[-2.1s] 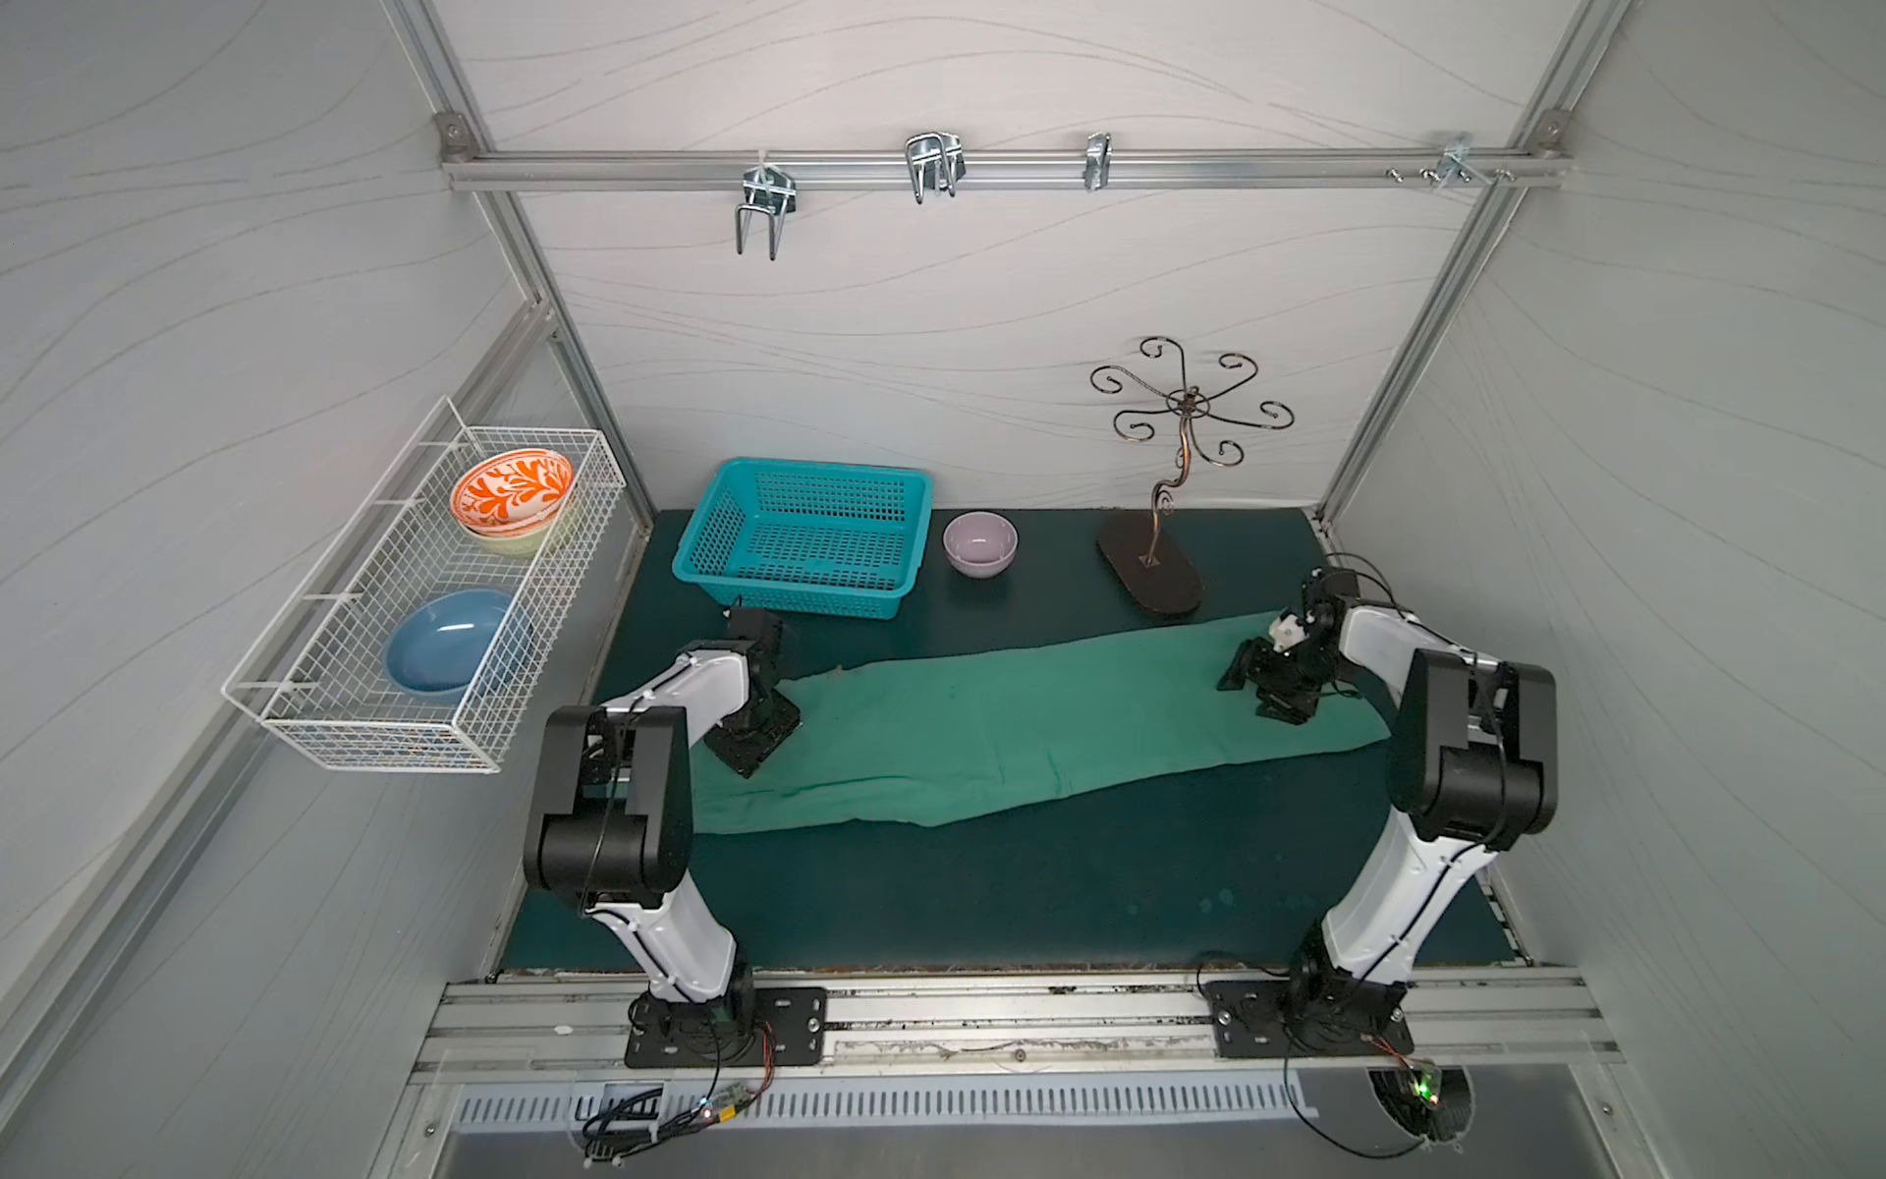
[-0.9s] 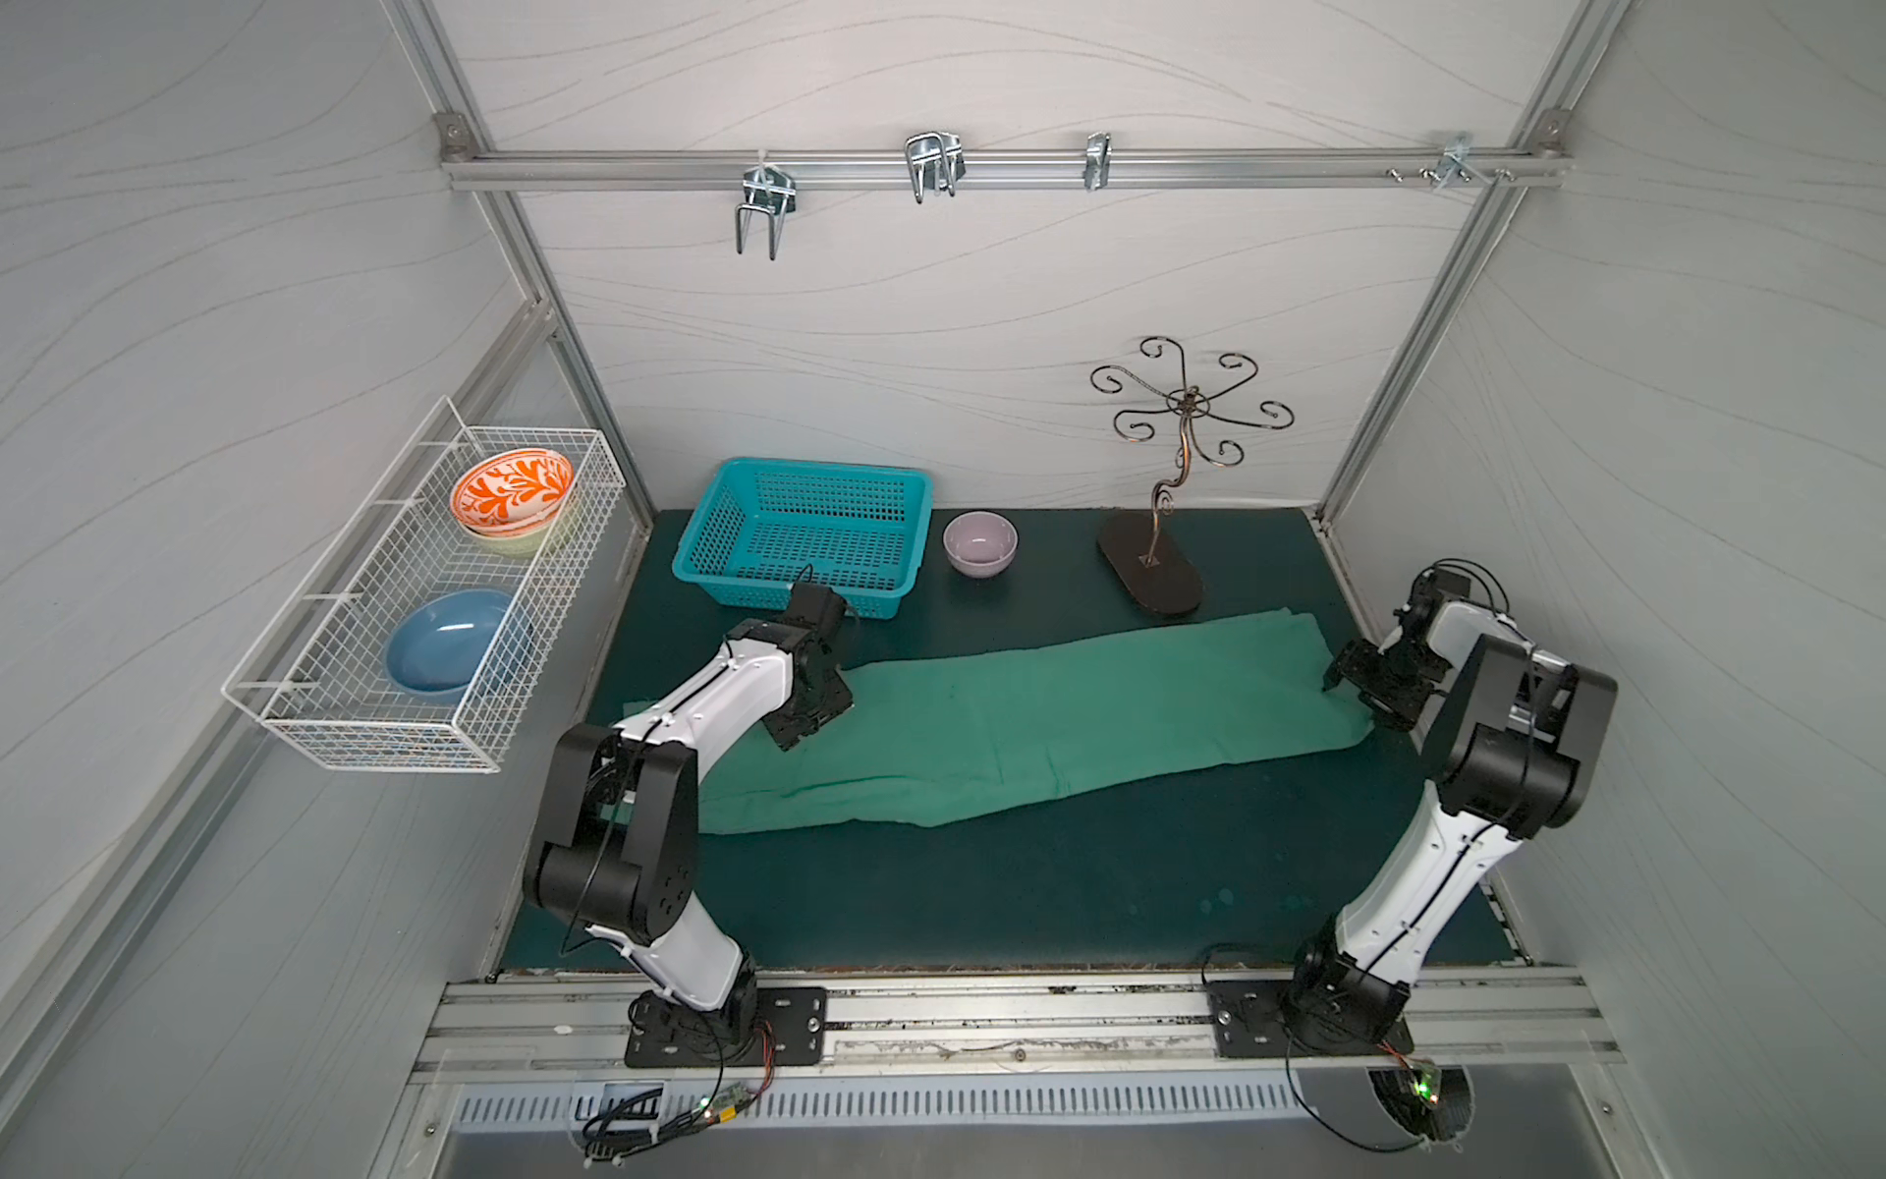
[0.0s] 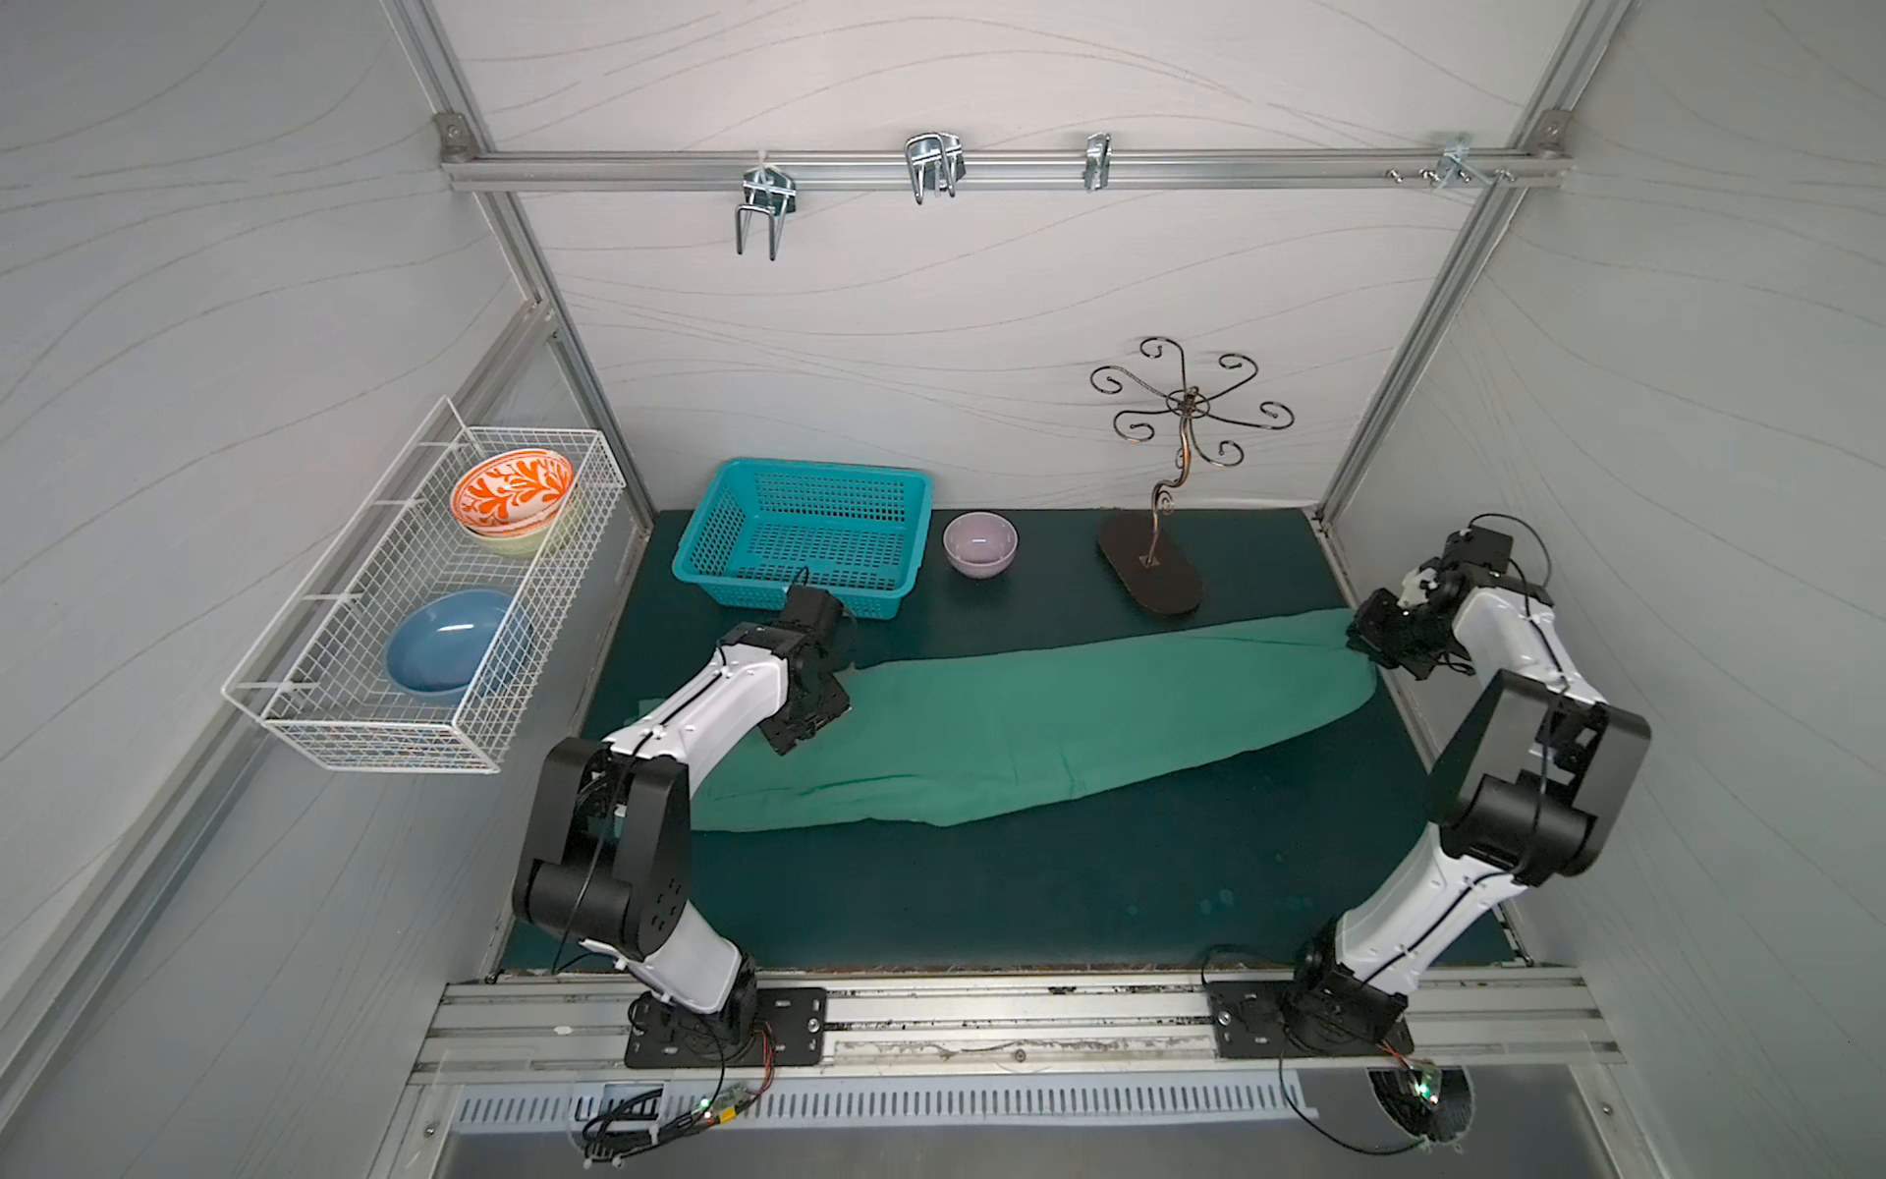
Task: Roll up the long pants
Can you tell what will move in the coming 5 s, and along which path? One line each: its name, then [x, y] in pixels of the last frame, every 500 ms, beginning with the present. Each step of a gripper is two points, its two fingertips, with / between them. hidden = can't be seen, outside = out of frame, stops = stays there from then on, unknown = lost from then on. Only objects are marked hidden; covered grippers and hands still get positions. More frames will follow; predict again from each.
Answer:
green long pants: [1005, 722] [1024, 721] [992, 723] [942, 732] [908, 741] [902, 747] [902, 746] [902, 746] [902, 746] [902, 746] [875, 746]
robot's left gripper: [791, 734]/[825, 712] [800, 735]/[833, 713] [788, 709]/[824, 688] [713, 703]/[761, 671] [668, 751]/[719, 713] [660, 774]/[714, 735] [770, 776]/[822, 756] [775, 741]/[844, 769] [800, 749]/[841, 792] [816, 755]/[816, 756] [736, 723]/[738, 724]
robot's right gripper: [1354, 645]/[1357, 647] [1401, 625]/[1403, 627] [1255, 583]/[1258, 585] [1043, 584]/[1046, 585] [865, 630]/[868, 630] [768, 685]/[826, 663] [1017, 611]/[1069, 614] [1060, 637]/[1113, 643] [1080, 629]/[1133, 638] [1096, 621]/[1148, 633] [1095, 622]/[1146, 633]

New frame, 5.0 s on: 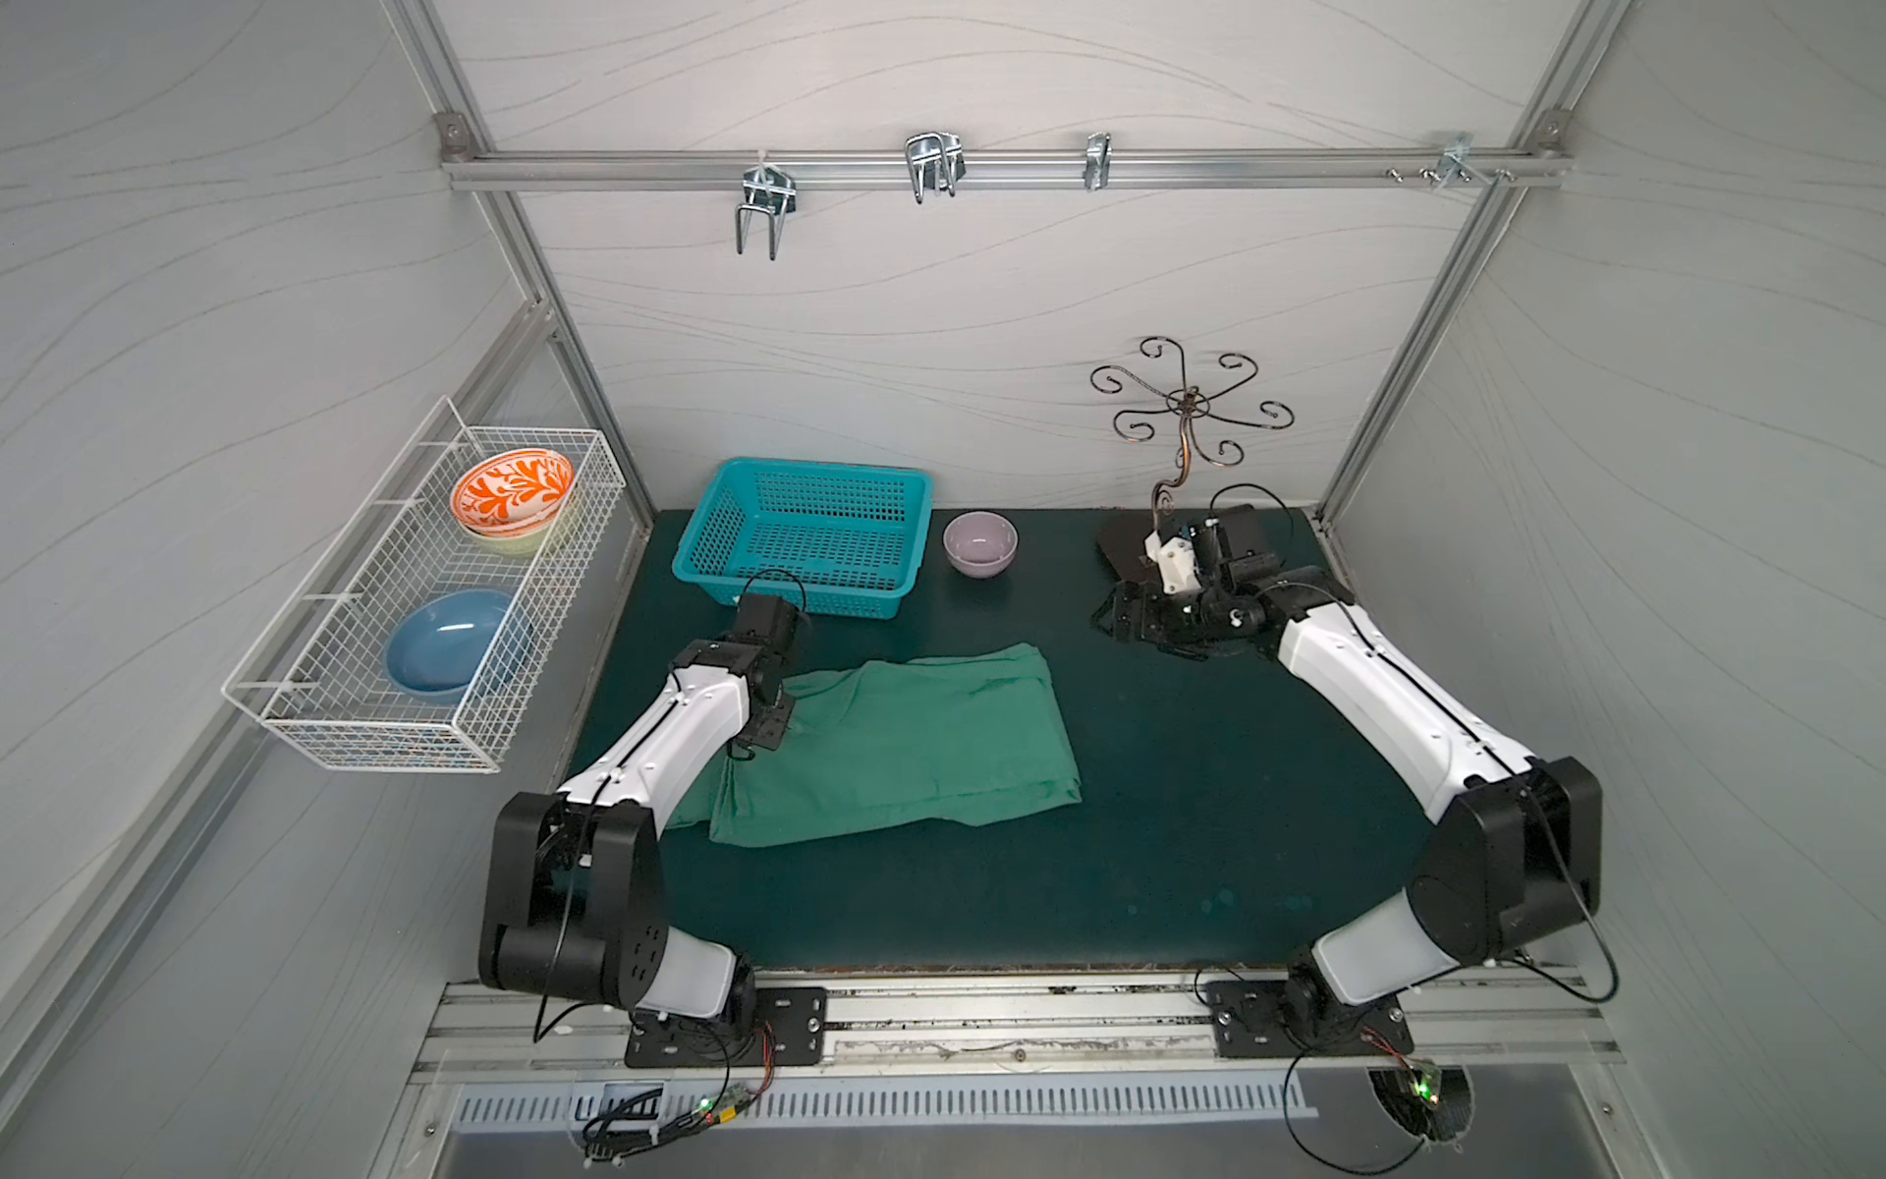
robot's left gripper: [736, 723]/[738, 724] [685, 714]/[727, 721] [678, 709]/[726, 713] [709, 723]/[709, 723] [735, 726]/[773, 723] [767, 752]/[805, 760] [750, 739]/[779, 756] [761, 748]/[762, 749] [738, 705]/[738, 705] [716, 662]/[734, 668] [721, 634]/[764, 638]

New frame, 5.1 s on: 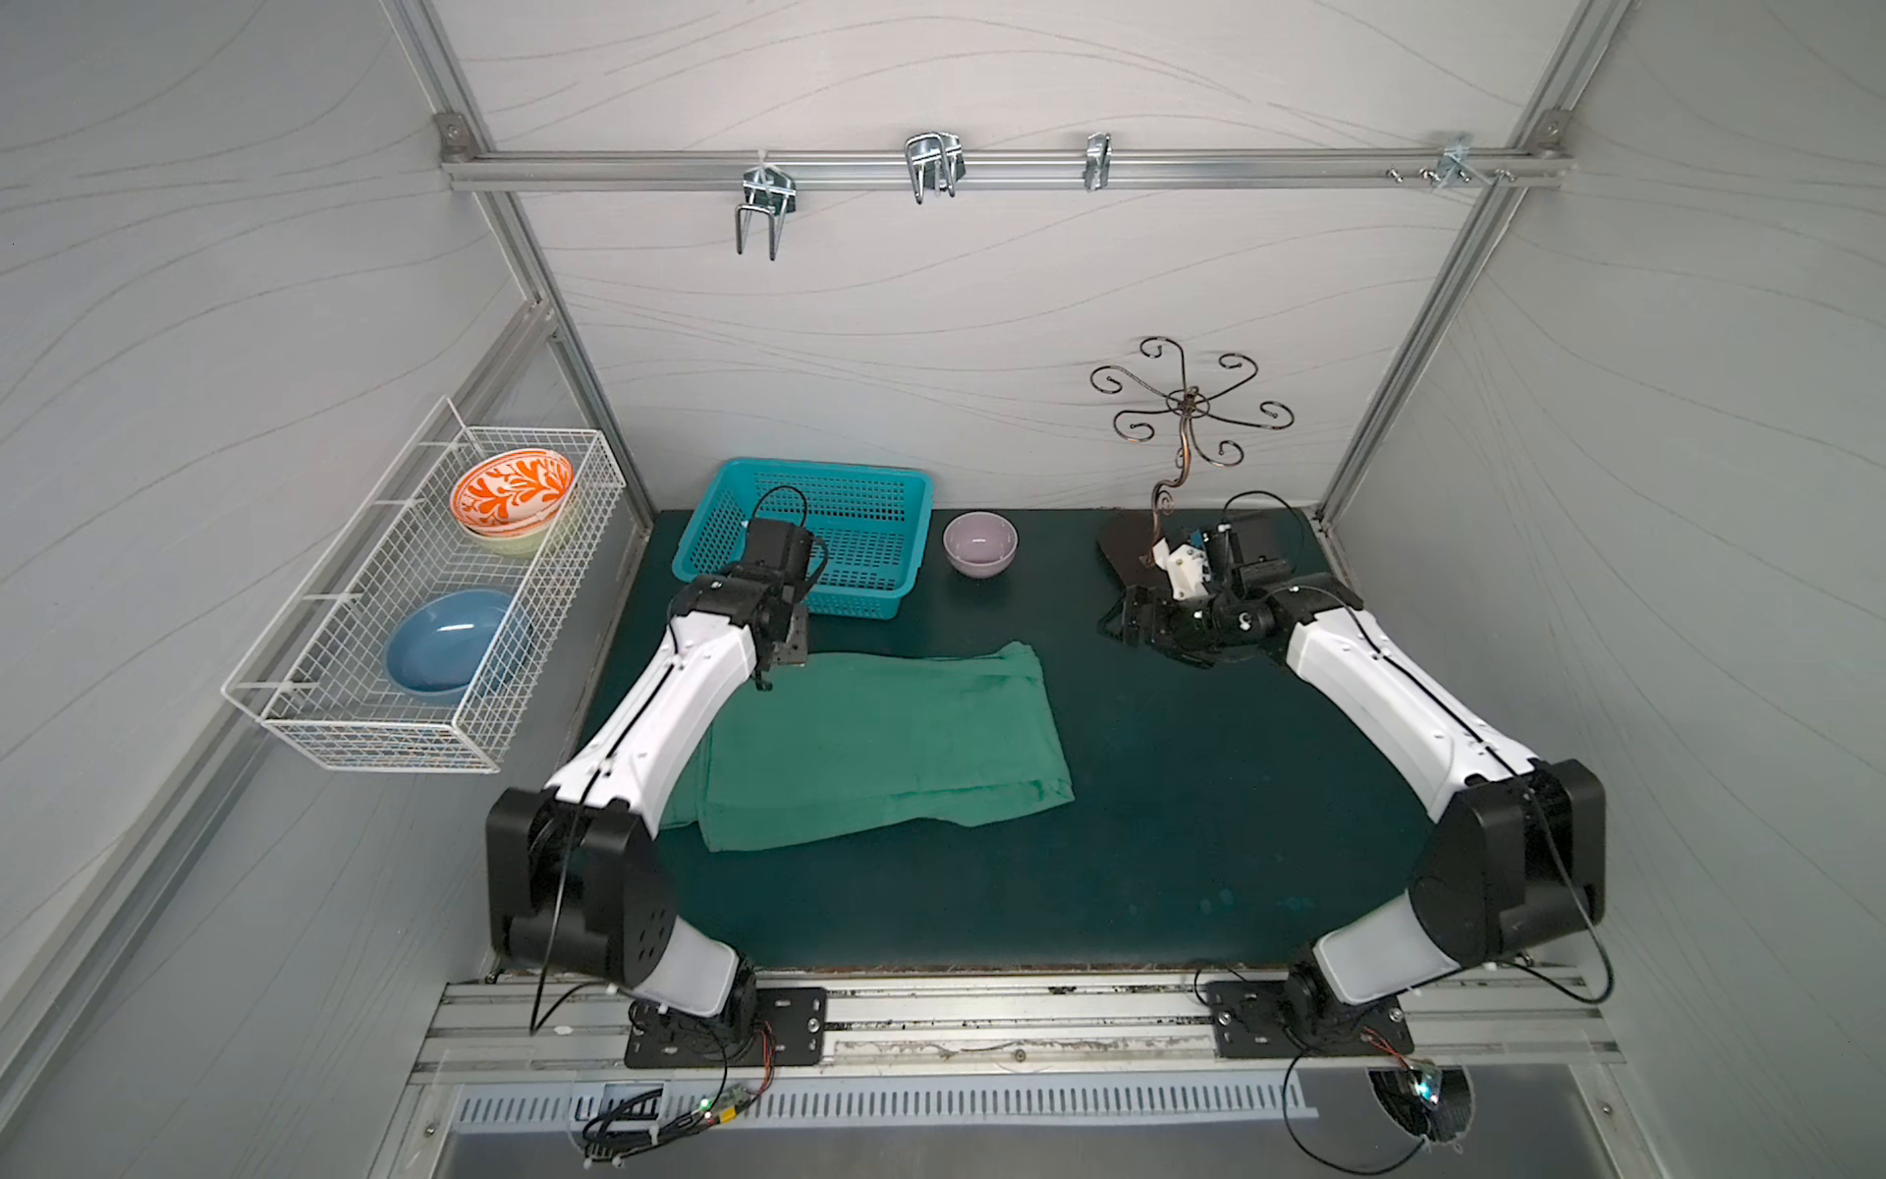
green long pants: [866, 743] [866, 743] [866, 743] [866, 743] [866, 746] [866, 749] [866, 749] [891, 750] [964, 752] [1023, 755] [1023, 755]
robot's left gripper: [731, 640]/[776, 641] [725, 800]/[753, 780] [708, 808]/[729, 785] [719, 803]/[719, 803] [685, 801]/[685, 801] [675, 834]/[706, 802] [739, 760]/[775, 732] [757, 756]/[789, 729] [798, 756]/[831, 733] [845, 737]/[879, 719] [838, 834]/[882, 810]
robot's right gripper: [1101, 627]/[1150, 641] [1100, 637]/[1148, 650] [1100, 637]/[1148, 649] [1104, 635]/[1152, 648] [1109, 634]/[1158, 648] [1097, 645]/[1145, 658] [1017, 724]/[1063, 730] [1034, 744]/[1035, 744] [1146, 747]/[1148, 747] [1184, 729]/[1231, 744] [1179, 702]/[1226, 718]

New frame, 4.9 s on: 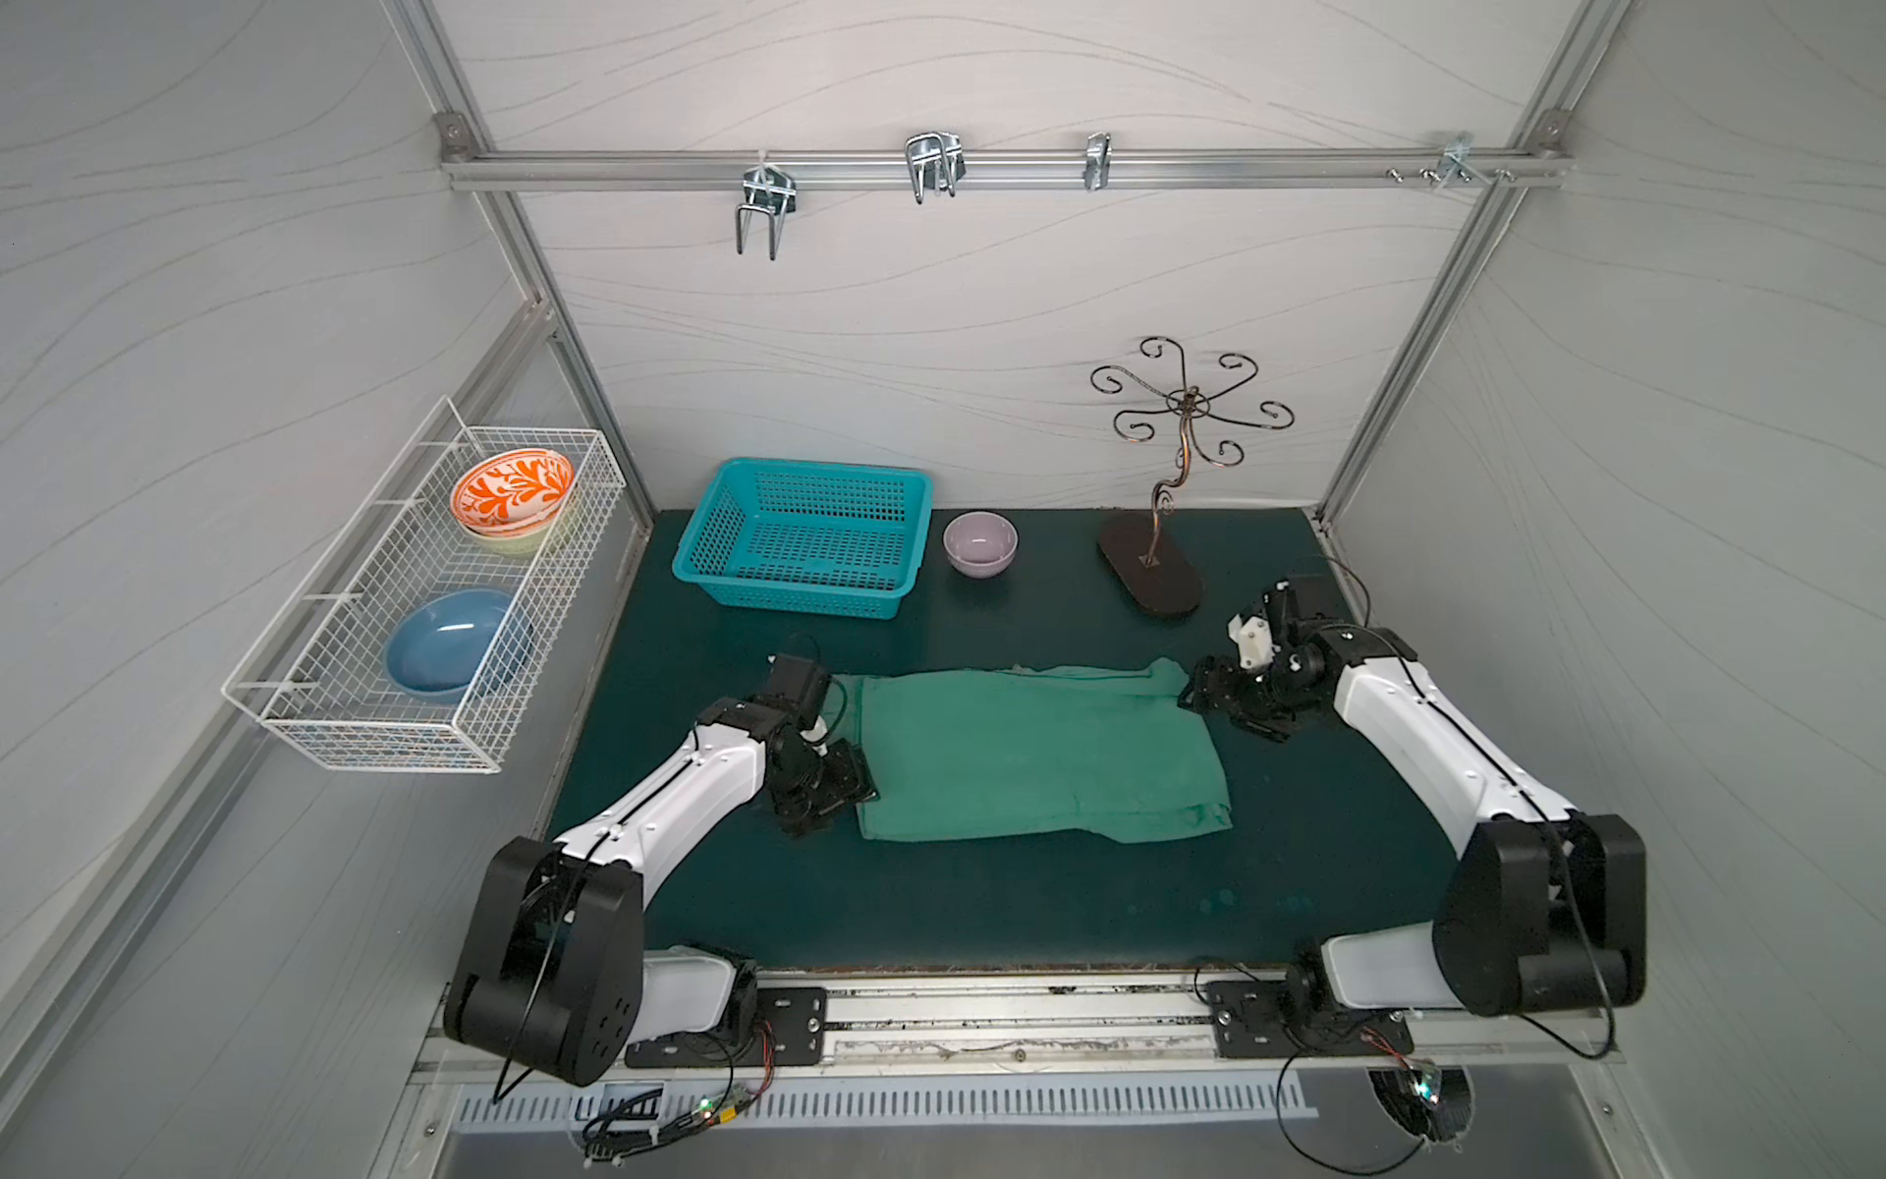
green long pants: [1023, 755] [1023, 755] [1023, 755] [1023, 755] [1023, 755] [1015, 755] [996, 753] [975, 748] [959, 753] stops
robot's left gripper: [835, 818]/[878, 795] [863, 832]/[894, 813] [877, 821]/[883, 817] [869, 828]/[882, 821] [865, 832]/[882, 822] [872, 805]/[877, 803] [823, 761]/[829, 758] [849, 675]/[855, 673] [769, 718]/[775, 716] [715, 737]/[771, 726] [762, 742]/[809, 724]
robot's right gripper: [1181, 702]/[1228, 718] [1176, 704]/[1221, 721] [1175, 704]/[1220, 721] [1175, 703]/[1219, 720] [1175, 702]/[1218, 719] [1174, 701]/[1217, 718] [1172, 699]/[1215, 716] [1162, 700]/[1203, 715] [1162, 696]/[1202, 712] [1159, 700]/[1200, 716] [1141, 713]/[1181, 725]

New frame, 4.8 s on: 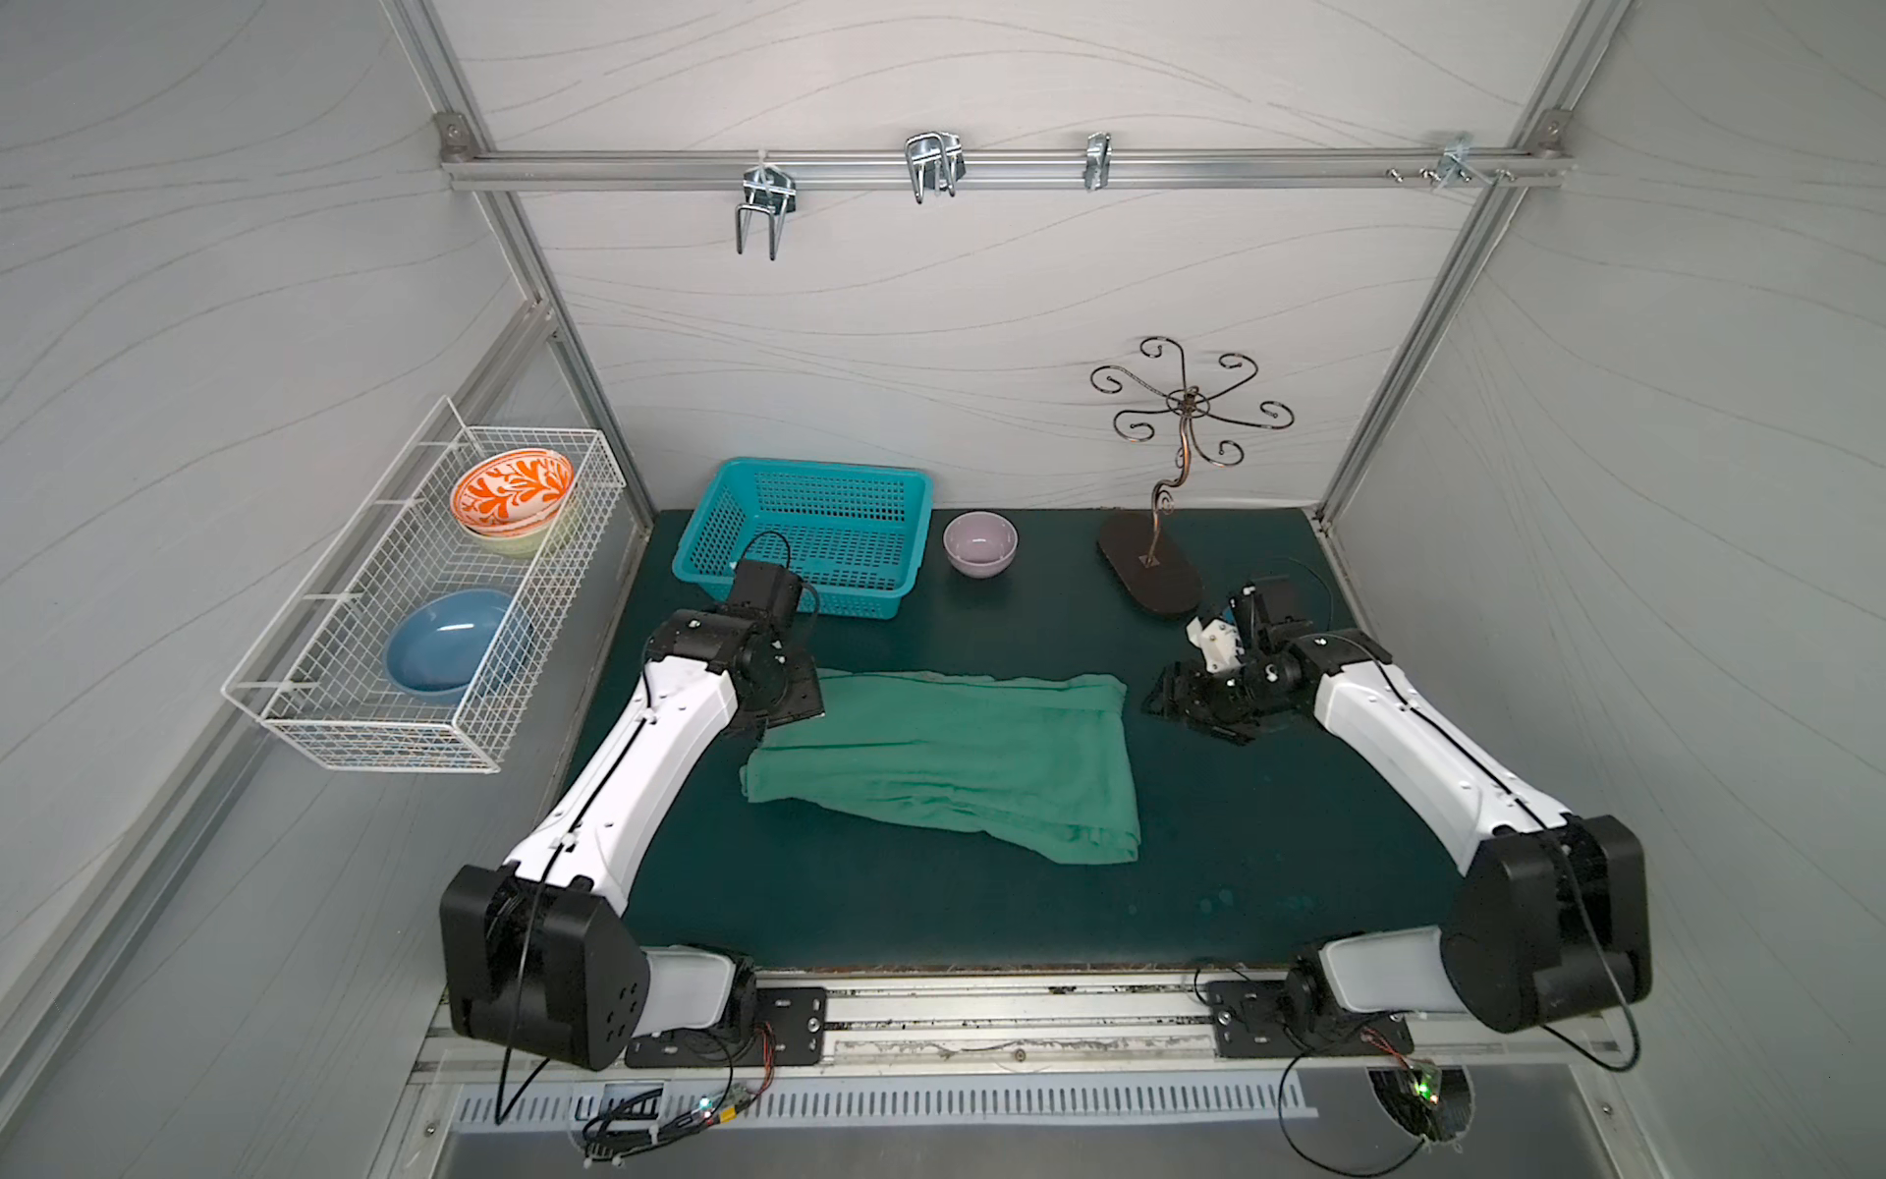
robot's left gripper: [758, 714]/[806, 703] [761, 767]/[798, 743] [764, 787]/[800, 758] [761, 769]/[804, 743] [851, 749]/[892, 727] [875, 761]/[911, 734] [859, 787]/[891, 759] [861, 782]/[895, 756] [975, 733]/[1027, 744] [1098, 791]/[1146, 841] [1103, 795]/[1128, 826]
robot's right gripper: [1144, 709]/[1185, 722] [1120, 740]/[1152, 746] [1118, 829]/[1141, 832] [1129, 769]/[1167, 779] [1099, 699]/[1138, 698] [1086, 718]/[1117, 687] [1102, 670]/[1130, 641] [1100, 663]/[1128, 640] [1182, 632]/[1220, 642] [1281, 634]/[1326, 660] [1294, 625]/[1343, 652]

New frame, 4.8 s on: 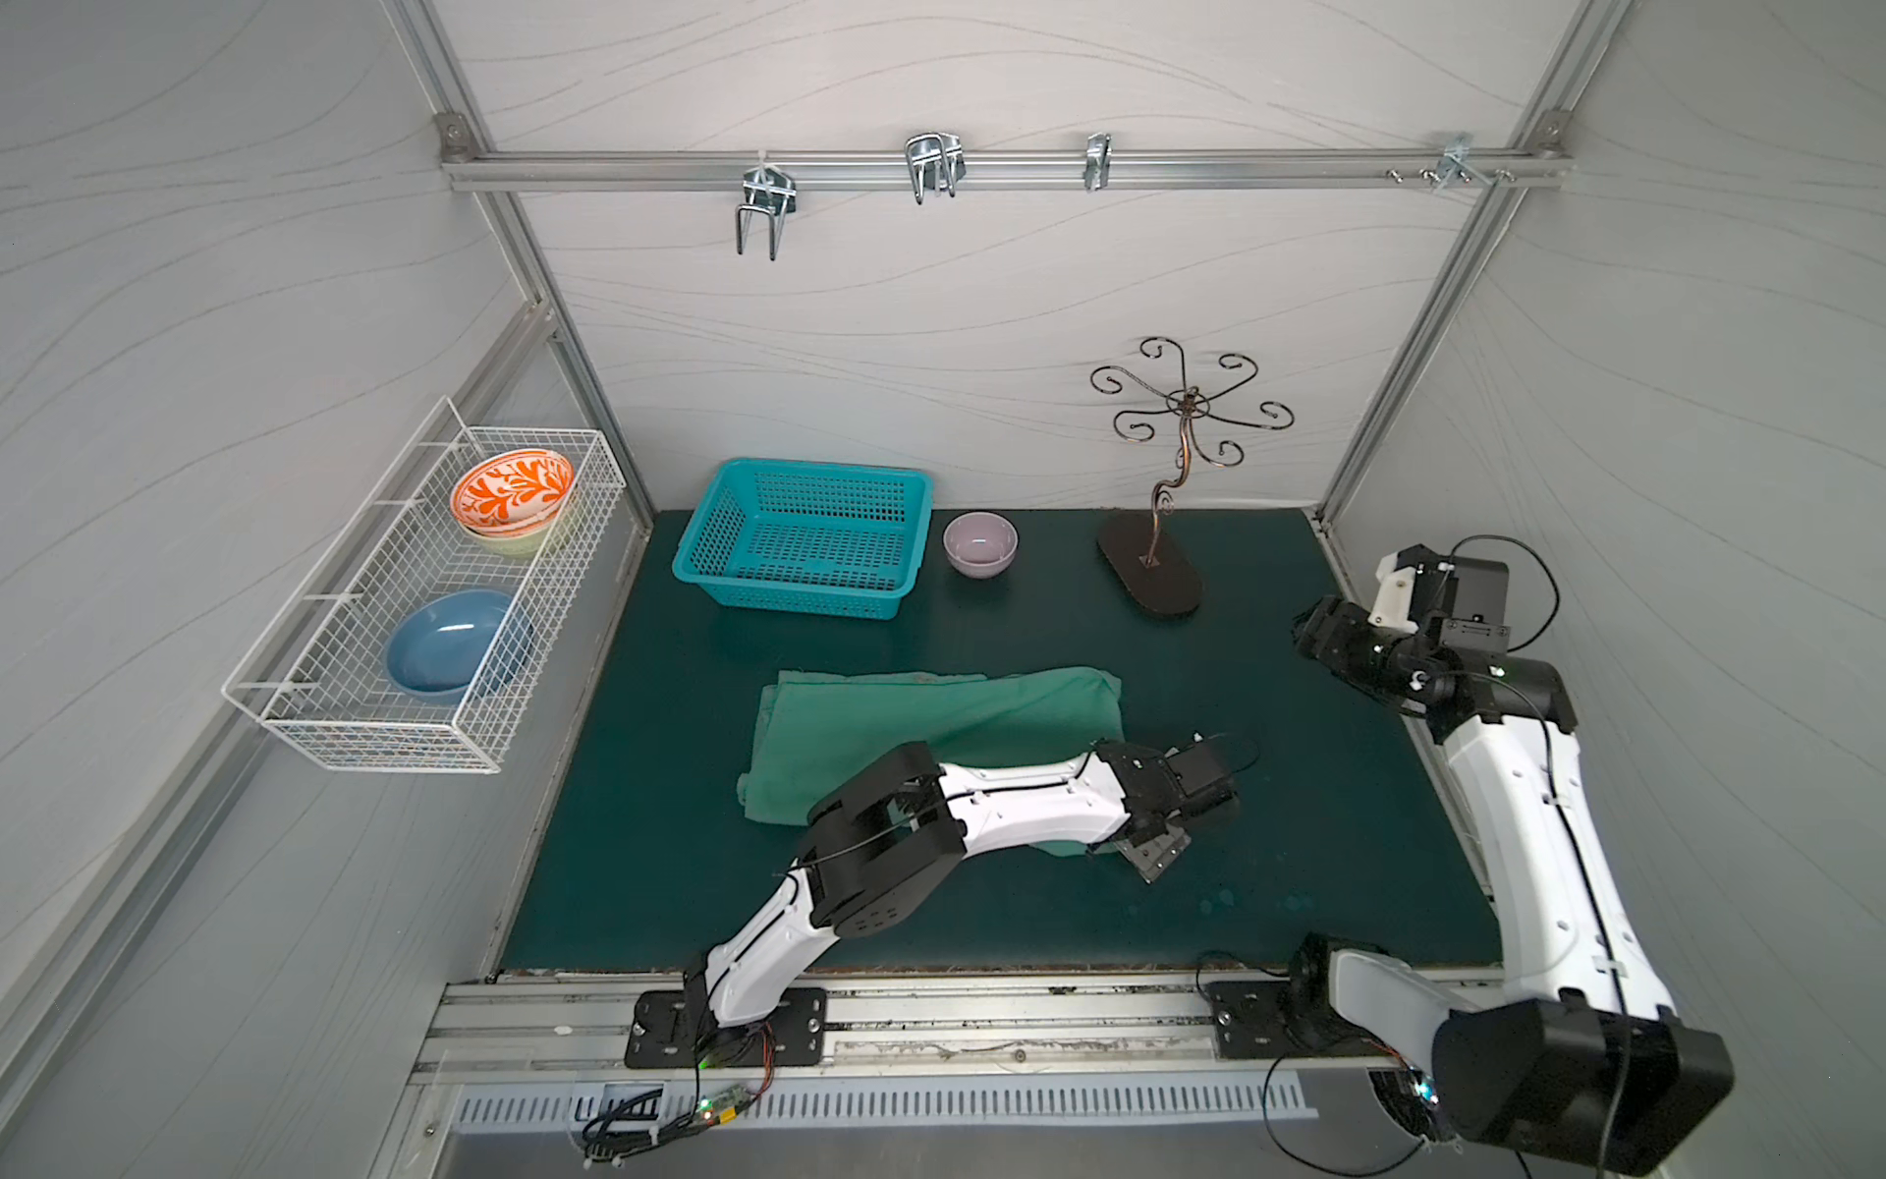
green long pants: [943, 758] [923, 758] [900, 760] [893, 758] [890, 752] [895, 755] stops
robot's left gripper: [1109, 792]/[1153, 842] [1097, 809]/[1100, 812] [1048, 825]/[1052, 827] [1047, 819]/[1050, 821] [1042, 802]/[1046, 805] [1024, 800]/[1027, 802] [1012, 797]/[1015, 800] [1017, 804]/[1020, 807] [1017, 806]/[1021, 808] [1018, 806]/[1021, 809] [1042, 803]/[1045, 805]
robot's right gripper: [1294, 624]/[1341, 651] [1289, 626]/[1338, 652] [1163, 720]/[1200, 719] [1090, 742]/[1113, 736] [1096, 735]/[1099, 734] [1101, 709]/[1108, 708] [1125, 675]/[1152, 671] [1098, 690]/[1141, 736] [1056, 726]/[1082, 772] [1060, 675]/[1081, 704] [1161, 634]/[1192, 669]

